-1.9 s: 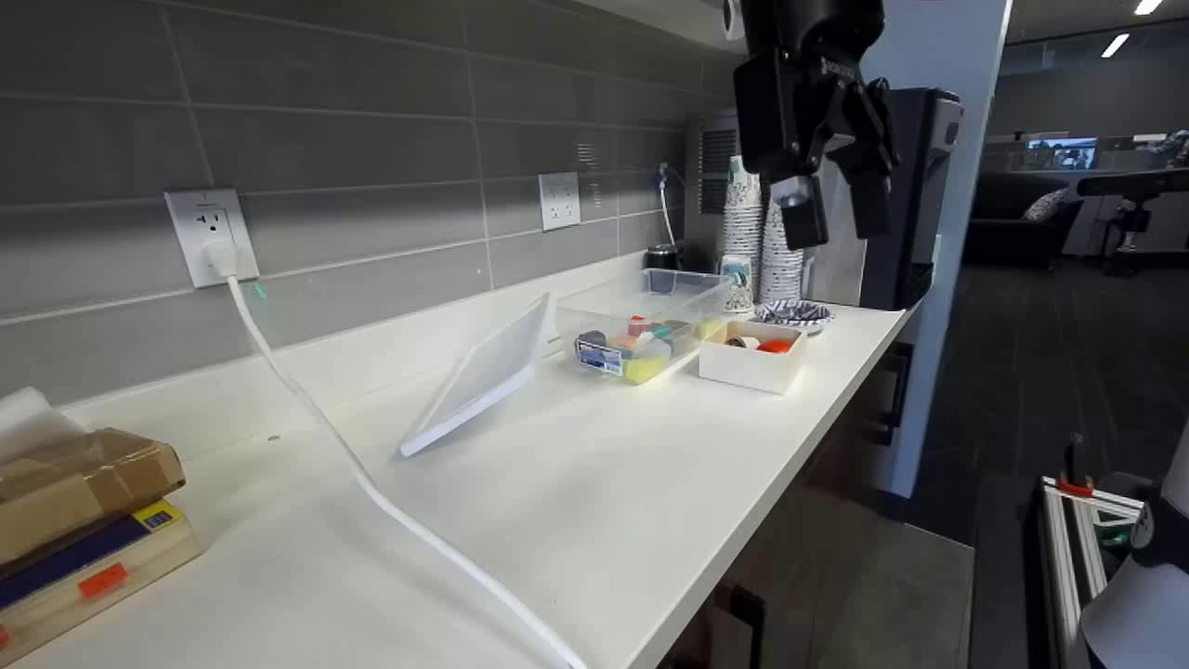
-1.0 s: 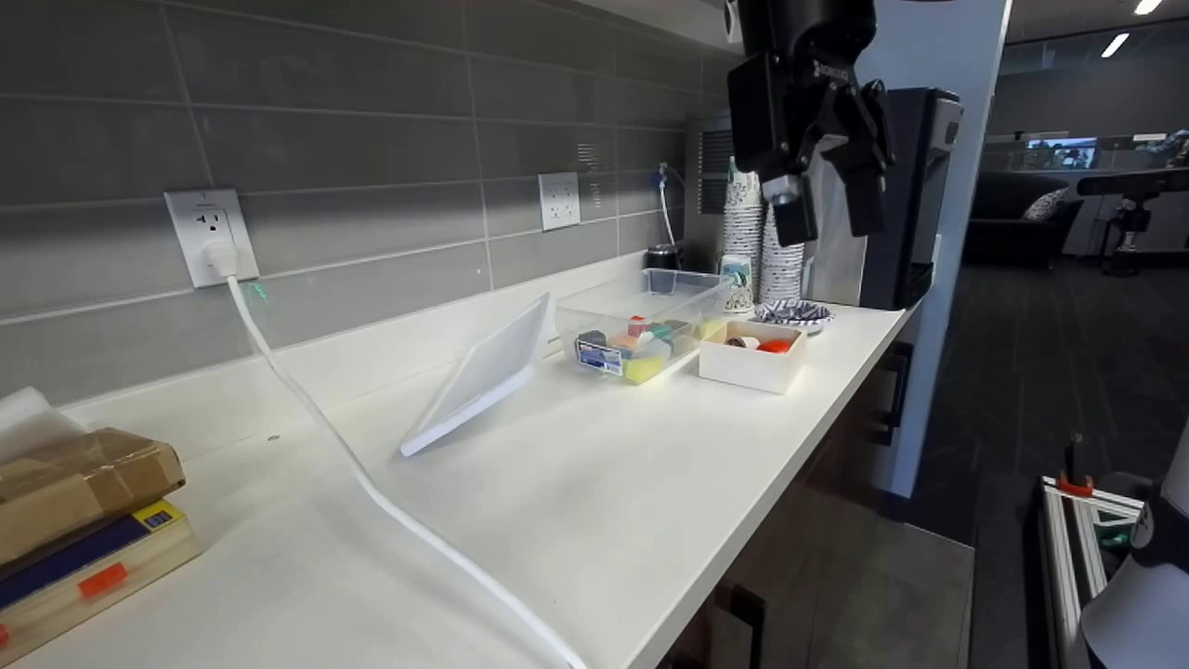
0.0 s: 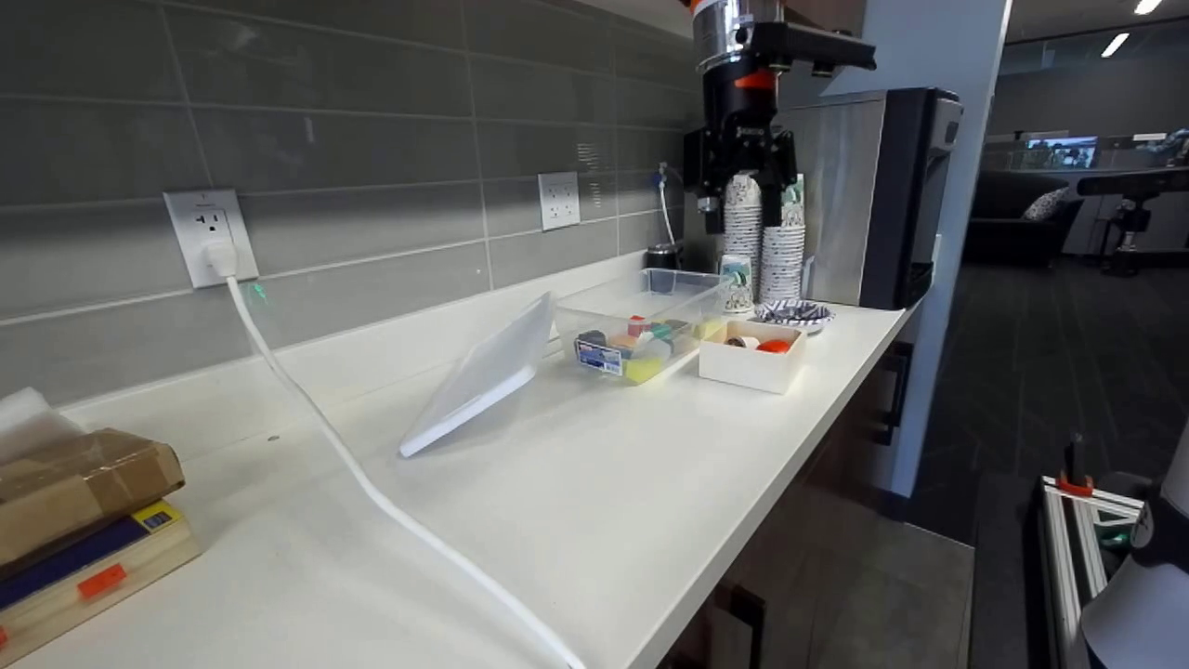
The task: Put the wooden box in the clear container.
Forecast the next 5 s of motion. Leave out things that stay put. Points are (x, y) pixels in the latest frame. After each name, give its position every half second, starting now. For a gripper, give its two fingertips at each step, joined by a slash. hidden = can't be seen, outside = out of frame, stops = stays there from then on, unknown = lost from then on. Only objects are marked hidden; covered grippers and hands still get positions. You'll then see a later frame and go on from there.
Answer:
small wooden box: (752, 357) (752, 357) (752, 357) (752, 357) (752, 357) (753, 356) (764, 340) (774, 324) (780, 289) (766, 247) (728, 245)
gripper: (771, 228)/(720, 236) (750, 274)/(704, 283) (777, 300)/(739, 320) (758, 319)/(726, 343) (741, 340)/(713, 366) (733, 359)/(720, 373) (730, 366)/(728, 368) (732, 356)/(731, 357) (753, 300)/(750, 302) (733, 241)/(731, 242) (690, 215)/(688, 216)

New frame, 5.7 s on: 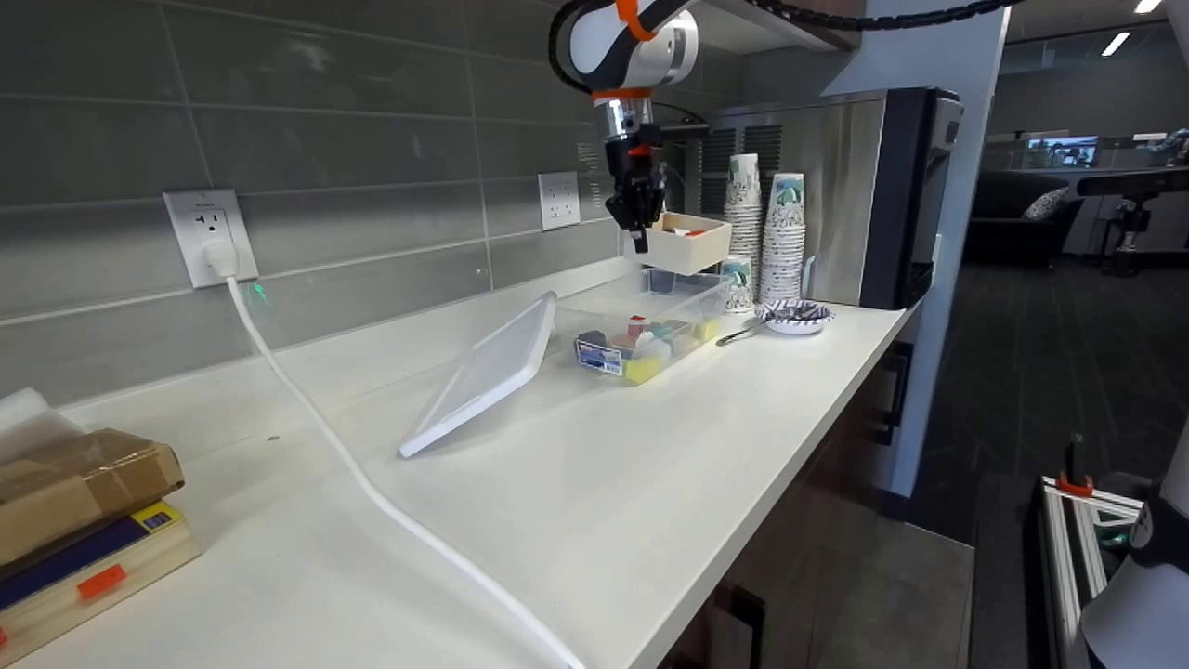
small wooden box: (678, 243) (670, 257) (663, 274) (662, 291) (664, 302) (665, 311) stops
gripper: (648, 250)/(646, 251) (640, 264)/(638, 265) (634, 280)/(631, 281) (633, 298)/(631, 298) (635, 313)/(633, 313) (636, 318)/(633, 319) (644, 308)/(623, 317) (648, 290)/(619, 300) (670, 280)/(638, 290) (701, 279)/(666, 289) (727, 284)/(690, 294)

